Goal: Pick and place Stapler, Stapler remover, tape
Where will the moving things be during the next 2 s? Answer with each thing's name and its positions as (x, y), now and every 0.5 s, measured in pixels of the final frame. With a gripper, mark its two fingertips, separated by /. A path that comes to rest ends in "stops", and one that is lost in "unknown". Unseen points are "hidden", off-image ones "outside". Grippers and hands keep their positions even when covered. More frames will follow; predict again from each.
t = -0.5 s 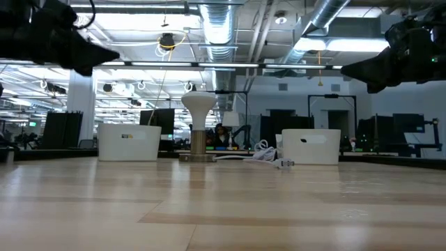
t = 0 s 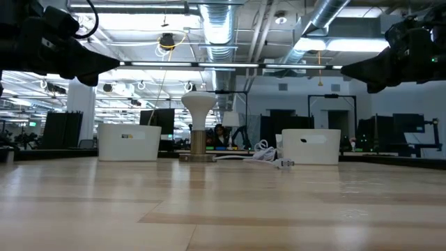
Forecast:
robot's left gripper: (120, 64)/(120, 64) (122, 78)/(122, 78) (122, 86)/(122, 86) stops

